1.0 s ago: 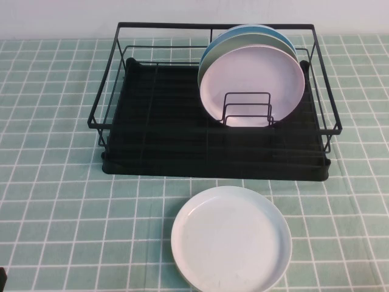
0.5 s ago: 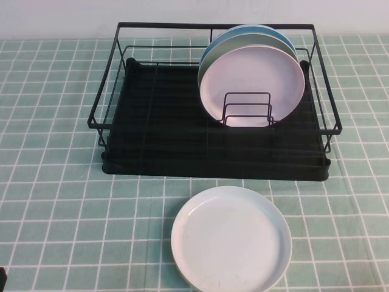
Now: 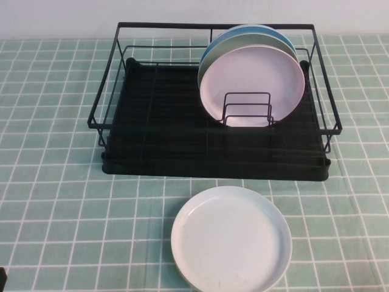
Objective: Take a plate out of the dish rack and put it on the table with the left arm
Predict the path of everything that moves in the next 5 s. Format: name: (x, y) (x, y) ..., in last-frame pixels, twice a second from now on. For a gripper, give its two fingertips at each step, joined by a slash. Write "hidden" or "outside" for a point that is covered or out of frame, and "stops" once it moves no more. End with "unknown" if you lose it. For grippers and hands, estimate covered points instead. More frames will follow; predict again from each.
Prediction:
pink plate: (252, 87) (252, 87) (252, 87) (252, 87) (252, 87) (252, 87) (252, 87) (252, 87) (254, 82) (256, 76) (258, 80)
robot's left gripper: outside outside outside outside outside (114, 74)/(114, 74) (191, 63)/(201, 76) (214, 51)/(228, 67) (220, 51)/(233, 67) (222, 57)/(233, 70) (223, 36)/(225, 39)

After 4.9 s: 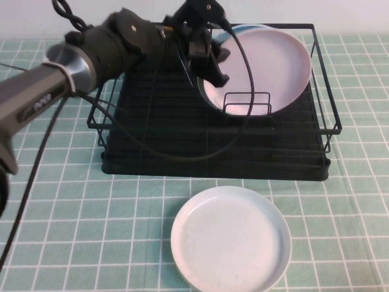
pink plate: (258, 72) (259, 110) (249, 187) (241, 211) (231, 232) (230, 239) stops
robot's left gripper: (224, 52)/(226, 54) (214, 69)/(215, 71) (185, 198)/(187, 199) (192, 211)/(194, 211) (185, 216)/(193, 220) (169, 217)/(185, 226) (107, 158)/(108, 159) (70, 203)/(70, 203) (43, 234)/(43, 234) outside outside

